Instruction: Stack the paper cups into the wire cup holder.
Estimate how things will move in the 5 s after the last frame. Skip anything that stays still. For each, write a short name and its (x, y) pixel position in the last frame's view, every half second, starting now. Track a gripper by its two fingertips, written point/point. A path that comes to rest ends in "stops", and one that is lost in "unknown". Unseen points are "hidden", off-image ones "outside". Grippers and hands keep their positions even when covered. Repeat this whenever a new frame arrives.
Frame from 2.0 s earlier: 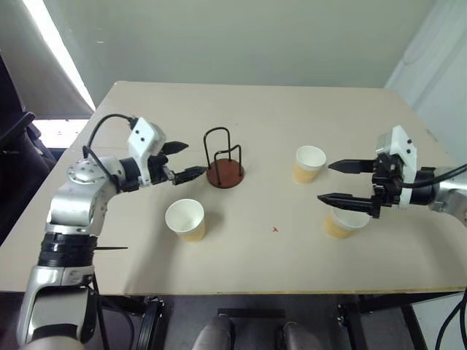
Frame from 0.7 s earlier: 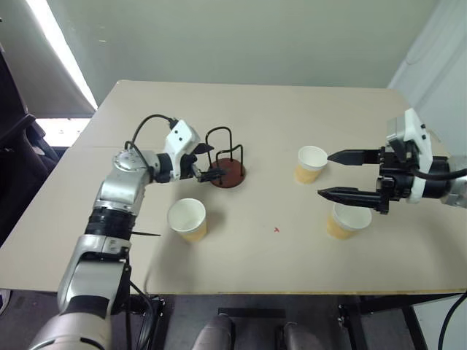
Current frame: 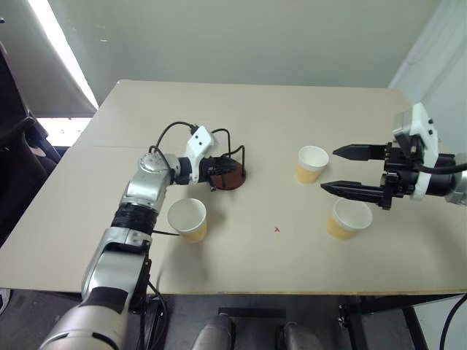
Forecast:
wire cup holder with wooden base: (226, 162) (245, 167) (277, 178) (287, 206) (283, 215) (281, 216) (279, 217) stops
left gripper: (236, 163)/(237, 168) (254, 170)/(255, 174) (285, 184)/(287, 189) (296, 213)/(297, 219) (292, 221)/(291, 228) (289, 206)/(289, 225) (287, 191)/(288, 222) (279, 172)/(284, 209) (225, 137)/(237, 167) (217, 139)/(229, 168) (217, 139)/(229, 169)
right gripper: (333, 152)/(320, 185) (340, 157)/(328, 190) (354, 166)/(343, 202) (360, 180)/(348, 217) (360, 194)/(350, 234) (356, 191)/(347, 231) (353, 188)/(344, 228) (352, 176)/(343, 215) (354, 139)/(338, 174) (333, 142)/(324, 175) (327, 151)/(321, 175)

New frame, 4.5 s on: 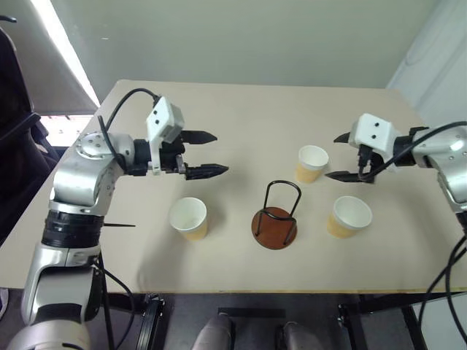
yellow and white paper cup: (312, 164) (314, 164) (315, 164) (318, 163) (316, 154) (300, 161) (294, 185) (295, 189) (278, 208) (273, 212) (273, 212)
left gripper: (217, 139)/(229, 168) (217, 139)/(229, 169) (216, 140)/(228, 169) (217, 141)/(228, 170) (221, 146)/(229, 177) (230, 151)/(234, 185) (232, 154)/(234, 189) (230, 164)/(227, 202) (230, 168)/(226, 207) (213, 186)/(207, 226) (202, 200)/(194, 239)
right gripper: (333, 141)/(325, 175) (328, 150)/(322, 175) (322, 159)/(318, 174) (318, 168)/(315, 174) (321, 159)/(316, 168) (311, 169)/(304, 182) (304, 193)/(298, 206) (304, 198)/(298, 210) (290, 188)/(293, 212) (300, 171)/(304, 198) (306, 172)/(309, 199)

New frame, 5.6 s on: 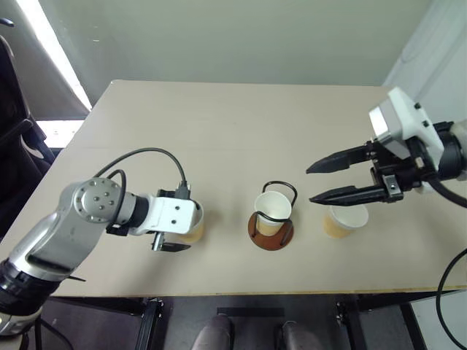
yellow and white paper cup: (187, 220) (192, 217) (213, 207) (241, 194) (269, 181) (275, 182) (277, 192) (274, 211) stops
left gripper: (199, 208)/(191, 246) (201, 221)/(197, 238) (217, 218)/(217, 225) (240, 203)/(242, 213) (264, 188)/(267, 201) (271, 189)/(273, 203) (271, 198)/(271, 211) (293, 195)/(263, 222) (278, 152)/(262, 192) (260, 144)/(250, 185) (246, 148)/(240, 189)
right gripper: (306, 171)/(309, 199) (311, 166)/(314, 193) (318, 164)/(320, 195) (327, 163)/(329, 202) (335, 163)/(338, 209) (360, 144)/(358, 196) (368, 134)/(363, 188) (367, 133)/(362, 187) (367, 166)/(363, 213) (361, 190)/(360, 230) (353, 202)/(354, 234)

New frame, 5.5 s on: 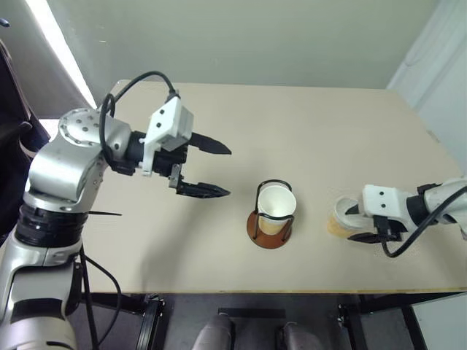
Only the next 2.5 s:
yellow and white paper cup: (350, 218) (334, 202) (315, 182) (299, 177) (290, 189) (281, 202)
left gripper: (232, 153)/(231, 192) (230, 157)/(228, 196) (227, 162)/(225, 201) stops
right gripper: (345, 213)/(347, 238) (332, 207)/(332, 221) (316, 193)/(315, 204) (301, 188)/(300, 198) (293, 184)/(294, 198) (284, 181)/(288, 198)

